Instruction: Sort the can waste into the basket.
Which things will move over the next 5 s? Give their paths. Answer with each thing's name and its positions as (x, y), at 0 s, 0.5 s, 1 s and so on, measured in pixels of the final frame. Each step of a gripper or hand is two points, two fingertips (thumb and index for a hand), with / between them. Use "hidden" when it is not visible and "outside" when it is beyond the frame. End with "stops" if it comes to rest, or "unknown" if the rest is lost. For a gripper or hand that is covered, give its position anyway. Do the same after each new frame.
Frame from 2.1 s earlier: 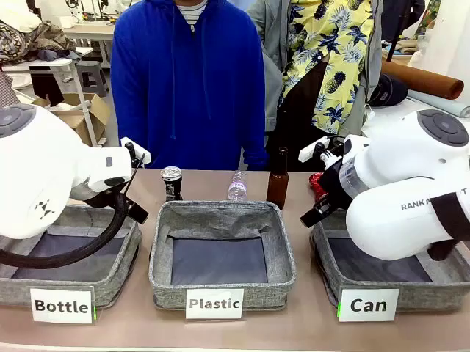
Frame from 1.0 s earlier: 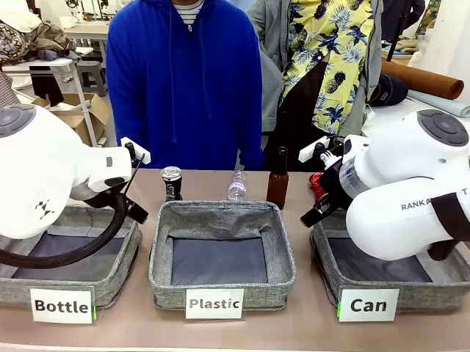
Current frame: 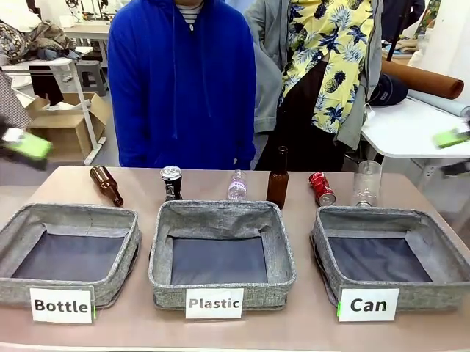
brown glass bottle: (278, 180) (278, 180) (278, 180) (277, 178) (198, 109) (169, 115) (109, 158) (87, 233) (99, 257) (104, 257) (104, 257)
hand on the left: outside outside (145, 166)/(142, 172) (176, 155)/(173, 160) (188, 117)/(186, 132) (174, 117)/(174, 132) (129, 162)/(115, 176) (104, 227)/(71, 244) (118, 195)/(99, 206) (156, 149)/(155, 155) (185, 142)/(187, 147)
hand on the right: outside outside (265, 150)/(300, 155) (266, 175)/(286, 178) (187, 100)/(195, 103) (173, 108)/(177, 115) (210, 144)/(213, 151) outside outside outside (275, 172)/(292, 172)
robot's left gripper: (50, 156)/(54, 166) outside (13, 135)/(16, 174) (10, 143)/(13, 181) (81, 148)/(73, 164) outside outside outside outside outside (69, 152)/(73, 147)
robot's right gripper: (435, 174)/(427, 144) outside outside stops

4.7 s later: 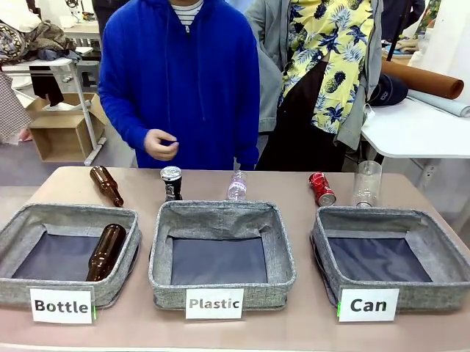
black drink can: (173, 186) (173, 186) (173, 186) (173, 186) (173, 186) (173, 186) (173, 186) (173, 186) (133, 176) (83, 163) (43, 164)
brown glass bottle: (104, 257) (104, 257) (104, 257) (104, 257) (104, 257) (101, 257) (92, 256) (79, 255) (74, 255) stops
large clear plastic bottle: (366, 186) (366, 186) (366, 186) (372, 172) (313, 139) (264, 175) (246, 235) (218, 250) (212, 252) stops
hand on the left: (176, 139)/(178, 145) (191, 144)/(192, 148) (193, 146)/(194, 150) (195, 146)/(195, 150) (192, 145)/(193, 150) (187, 146)/(189, 151) (185, 148)/(187, 152) (188, 148)/(190, 153) (190, 148)/(191, 152) (190, 148)/(191, 152) (177, 155)/(175, 160)
hand on the right: outside (275, 172)/(292, 172) (353, 174)/(383, 166) (352, 174)/(383, 163) (291, 147)/(328, 137) (243, 178)/(285, 180) (232, 217)/(282, 224) (237, 209)/(288, 219) outside outside outside
robot's left gripper: outside/(0, 139) (104, 164)/(105, 150) (115, 174)/(117, 154) (121, 180)/(123, 161) (138, 193)/(139, 176) (160, 200)/(159, 183) (179, 195)/(176, 178) (184, 190)/(182, 182) (185, 186)/(184, 179) (140, 140)/(141, 132) outside/(5, 179)

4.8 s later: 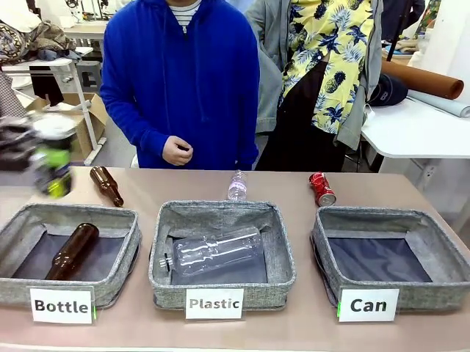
black drink can: (54, 155) (28, 176) (3, 197) (267, 209) (398, 237) (422, 249) (417, 230) (422, 240) (438, 269) (433, 269) (415, 270)
brown glass bottle: (107, 185) (110, 184) (113, 183) (68, 149) (30, 170) (17, 221) (28, 248) stops
small plastic bottle with blue cap: (237, 189) (237, 189) (237, 189) (237, 189) hidden hidden (237, 189) (237, 189) (237, 189) (237, 189) (220, 169)
hand on the left: (190, 147)/(192, 152) (158, 167)/(149, 173) (125, 186)/(107, 194) (87, 154)/(67, 156) (48, 170)/(28, 180) (31, 218)/(3, 231) (40, 245)/(3, 248) outside (122, 167)/(120, 171) (175, 152)/(177, 156) (184, 149)/(183, 157)
hand on the right: outside outside outside outside outside outside outside outside outside (236, 173)/(248, 178) (213, 159)/(231, 170)
robot's left gripper: (60, 164)/(71, 152) outside outside/(5, 178) (269, 214)/(286, 193) (415, 282)/(429, 266) (429, 264)/(439, 250) (430, 255)/(438, 241) (419, 251)/(438, 222) (415, 247)/(437, 212) (367, 235)/(388, 202) (246, 166)/(264, 140)
robot's right gripper: outside outside outside outside outside outside outside outside outside outside outside/(464, 207)

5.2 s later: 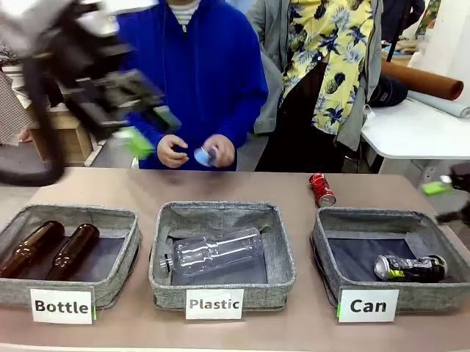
red drink can: (322, 189) (322, 189) (322, 189) (322, 189) (322, 189) (322, 189) (322, 189) (322, 189) (322, 190) (322, 191) (339, 192)
small plastic bottle with blue cap: (209, 155) (182, 138) (180, 139) (220, 198) (234, 265) (211, 276) (206, 278) stops
hand on the left: (187, 146)/(187, 156) (189, 139)/(195, 153) (192, 128)/(187, 152) (229, 195)/(223, 217) (252, 226)/(233, 244) (231, 208)/(221, 217) (192, 171)/(191, 176) (173, 167)/(168, 171) outside outside outside
hand on the right: (205, 149)/(218, 163) (191, 133)/(192, 150) (209, 147)/(214, 149) outside (245, 171)/(251, 174) outside outside outside outside outside outside
robot's left gripper: (145, 155)/(172, 131) outside outside outside outside stops
robot's right gripper: (434, 221)/(421, 191) (386, 189)/(381, 155) (389, 181)/(388, 143) (385, 182)/(384, 144) (388, 178)/(378, 147) (379, 177)/(351, 168) (367, 183)/(338, 175) (337, 192)/(309, 187) (329, 197)/(308, 194) (322, 198)/(315, 197) (323, 198)/(316, 197)

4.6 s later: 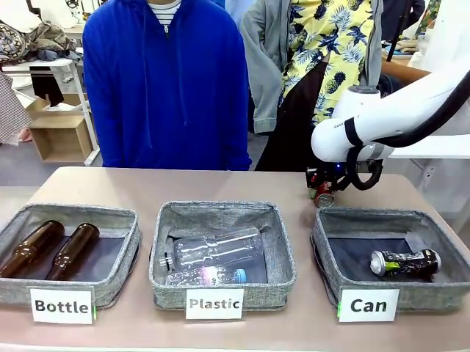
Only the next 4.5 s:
red drink can: (322, 191) (343, 192) (365, 194) (382, 198) (376, 214) (371, 229) (367, 242) stops
robot's right gripper: (326, 199)/(311, 197) (323, 196)/(317, 195) (350, 172)/(343, 172) (393, 221)/(392, 225) (396, 225)/(408, 238) (395, 224)/(408, 237) (383, 218)/(398, 232) (372, 190)/(374, 173) (361, 168)/(365, 134) (364, 177)/(367, 146)

